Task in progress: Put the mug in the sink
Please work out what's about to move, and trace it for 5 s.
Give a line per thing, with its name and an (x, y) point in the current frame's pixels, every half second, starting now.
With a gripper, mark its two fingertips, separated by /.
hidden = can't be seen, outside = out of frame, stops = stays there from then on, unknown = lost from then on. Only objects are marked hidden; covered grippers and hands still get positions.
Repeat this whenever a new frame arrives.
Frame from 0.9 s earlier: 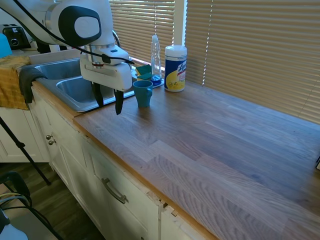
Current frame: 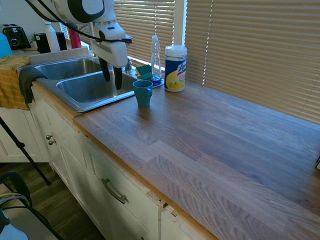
teal mug: (143, 93) (143, 93) (143, 93) (143, 93) (142, 92) (142, 92) (142, 92) (137, 82) (115, 65) (110, 75) (112, 90)
robot gripper: (108, 82)/(118, 89) (124, 72)/(129, 81) (130, 78)/(134, 88) (136, 85)/(139, 95) (140, 91)/(142, 101) (141, 92)/(143, 101) (142, 93)/(143, 100) (137, 82)/(139, 89) (115, 66)/(118, 71) (110, 75)/(115, 80) (112, 89)/(116, 94)

